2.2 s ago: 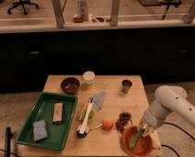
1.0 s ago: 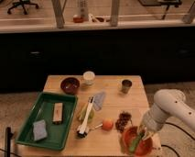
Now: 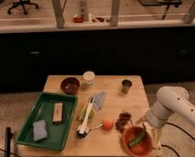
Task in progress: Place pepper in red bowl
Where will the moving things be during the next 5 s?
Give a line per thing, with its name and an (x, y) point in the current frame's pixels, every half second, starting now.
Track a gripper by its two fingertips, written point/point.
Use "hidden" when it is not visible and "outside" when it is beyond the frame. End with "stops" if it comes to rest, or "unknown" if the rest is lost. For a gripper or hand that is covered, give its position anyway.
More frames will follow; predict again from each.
robot's right gripper: (154, 146)/(137, 124) (156, 143)/(138, 122) (157, 142)/(140, 120) (159, 141)/(141, 120) stops

